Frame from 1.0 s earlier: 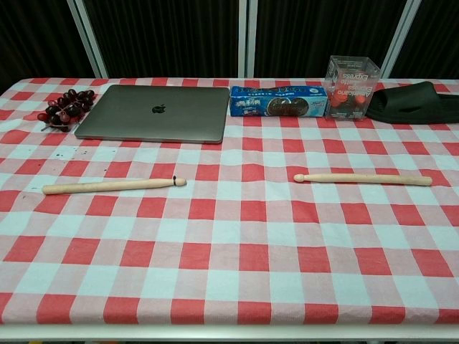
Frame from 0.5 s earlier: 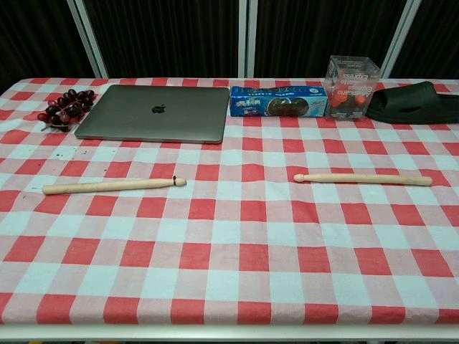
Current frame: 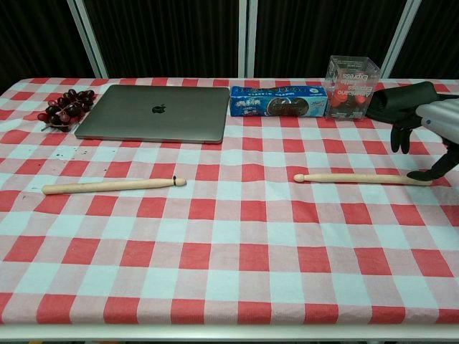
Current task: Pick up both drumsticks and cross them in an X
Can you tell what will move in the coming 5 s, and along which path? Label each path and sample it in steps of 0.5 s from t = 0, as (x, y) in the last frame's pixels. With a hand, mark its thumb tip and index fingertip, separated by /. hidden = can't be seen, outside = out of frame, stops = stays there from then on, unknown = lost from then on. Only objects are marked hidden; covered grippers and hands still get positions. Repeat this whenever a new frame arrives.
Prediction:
plain wooden drumstick: (363, 178) (363, 178) (362, 177) (370, 141) (385, 85) (392, 100) (392, 110) (392, 116) (395, 116) (361, 123) (259, 103)
wooden drumstick with black band: (114, 186) (114, 186) (114, 186) (114, 186) (114, 186) (114, 186) (114, 186) (113, 179) (115, 167) (116, 122) (181, 83)
left robot hand: outside outside outside outside (48, 178)/(58, 158) (71, 195)/(80, 176) (69, 198)/(77, 181) (71, 196)/(75, 183) (74, 190)/(76, 178) (82, 161)/(75, 156) (139, 130)/(134, 123)
right robot hand: (408, 175)/(395, 150) (398, 186)/(391, 173) (397, 185)/(390, 173) (409, 151)/(402, 139) (430, 100)/(424, 87) (436, 115)/(429, 103) (435, 124)/(428, 113) (435, 130)/(428, 118) (439, 133)/(432, 121) (403, 145)/(397, 131) (306, 135)/(303, 123)

